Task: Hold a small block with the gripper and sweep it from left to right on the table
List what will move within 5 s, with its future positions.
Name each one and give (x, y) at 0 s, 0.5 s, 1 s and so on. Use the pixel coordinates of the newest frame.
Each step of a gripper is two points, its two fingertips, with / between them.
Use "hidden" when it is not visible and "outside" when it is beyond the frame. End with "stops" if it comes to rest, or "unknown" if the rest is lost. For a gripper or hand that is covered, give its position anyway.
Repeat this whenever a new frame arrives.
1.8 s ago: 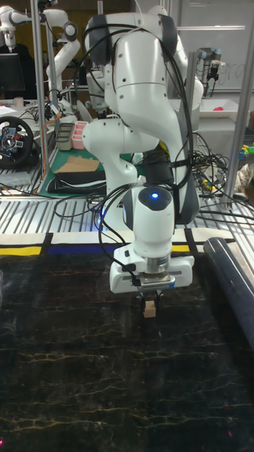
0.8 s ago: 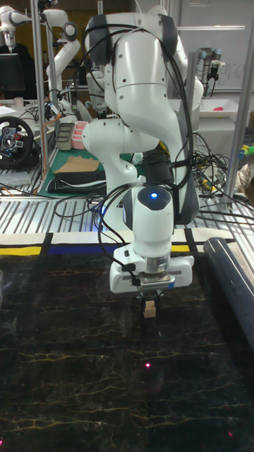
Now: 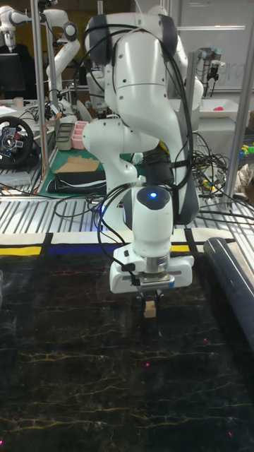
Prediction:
small wooden block: (150, 309) (150, 308) (150, 307) (149, 305) (148, 301) (148, 300) (149, 303) (149, 306) (150, 307) (150, 308) (154, 306)
robot gripper: (144, 311)/(157, 310) (144, 310)/(157, 309) (143, 309)/(156, 308) (143, 307)/(156, 306) (141, 302)/(155, 302) (141, 302)/(155, 301) (142, 305)/(156, 304) (143, 307)/(156, 306) (143, 308)/(157, 307) (144, 309)/(157, 309) (147, 307)/(161, 306)

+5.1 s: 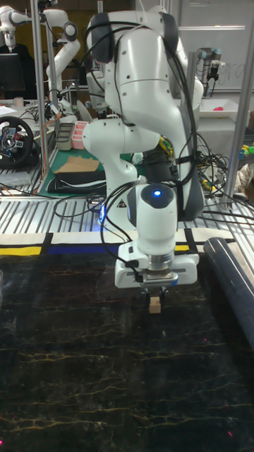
small wooden block: (155, 305) (155, 304) (156, 303) (152, 305) (150, 306) (152, 306) (155, 306) (160, 303) (165, 300) (169, 298) (175, 297)
robot gripper: (148, 307)/(162, 306) (149, 306)/(162, 305) (149, 305)/(162, 304) (145, 307)/(158, 306) (144, 307)/(157, 307) (146, 308)/(159, 307) (149, 307)/(162, 307) (153, 305)/(167, 304) (158, 302)/(171, 301) (163, 300)/(176, 299) (168, 298)/(181, 298)

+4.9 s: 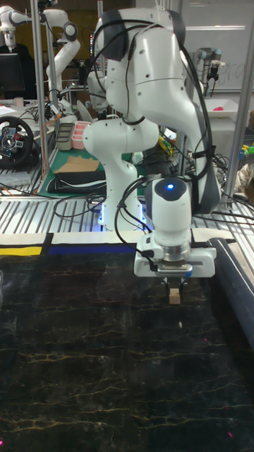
small wooden block: (175, 296) (175, 298) (176, 299) (176, 302) (178, 307) stops
robot gripper: (168, 298)/(181, 298) (169, 299)/(182, 299) (169, 300)/(183, 301) (169, 301)/(184, 302) (166, 301)/(187, 302) (162, 301)/(190, 302) (158, 301)/(194, 302) (154, 303)/(182, 304) (149, 306)/(171, 306) (144, 308)/(160, 308) (140, 311)/(148, 311)

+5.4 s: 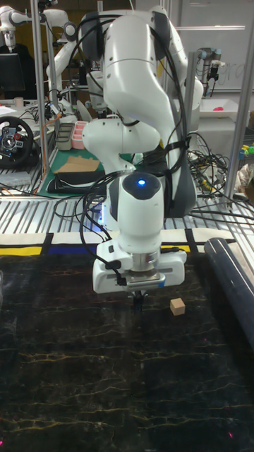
robot gripper: (136, 313)/(139, 312) (116, 309)/(120, 309) (97, 306)/(100, 305) (89, 301)/(92, 301) (88, 293)/(91, 293) (89, 289)/(92, 289) (91, 288)/(94, 287) (91, 287)/(95, 287) (87, 284)/(91, 284) (82, 281)/(86, 281) (77, 277)/(81, 277)

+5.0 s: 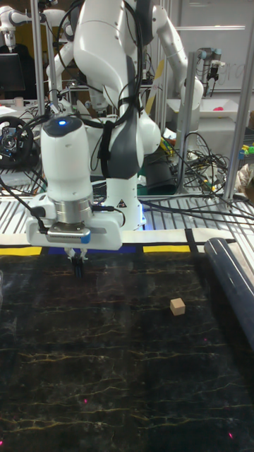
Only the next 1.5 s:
robot gripper: (77, 277)/(81, 277) (78, 274)/(82, 274) (80, 270)/(84, 270) (82, 266)/(86, 266)

